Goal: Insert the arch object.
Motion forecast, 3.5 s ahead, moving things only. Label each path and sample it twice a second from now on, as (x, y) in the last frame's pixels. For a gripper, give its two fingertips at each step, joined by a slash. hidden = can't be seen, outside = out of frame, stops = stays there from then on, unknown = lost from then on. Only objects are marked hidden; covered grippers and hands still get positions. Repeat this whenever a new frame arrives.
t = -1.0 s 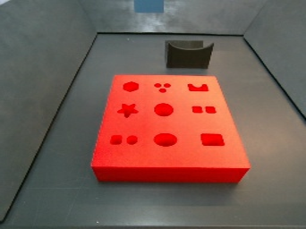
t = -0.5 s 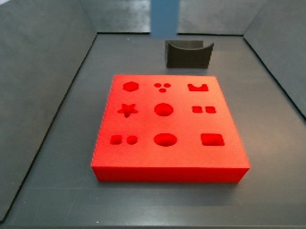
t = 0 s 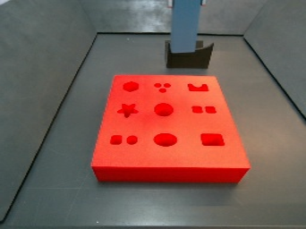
blue arch block: (185, 22) (198, 32) (204, 47) (207, 57) (206, 65) (204, 71) (202, 77) (200, 83)
robot gripper: (171, 7)/(202, 6) (185, 24)/(213, 22) (191, 43)/(218, 41) (195, 55)/(222, 53) (194, 61)/(220, 60) (192, 69)/(217, 67) (190, 76)/(214, 75) (188, 84)/(211, 83)

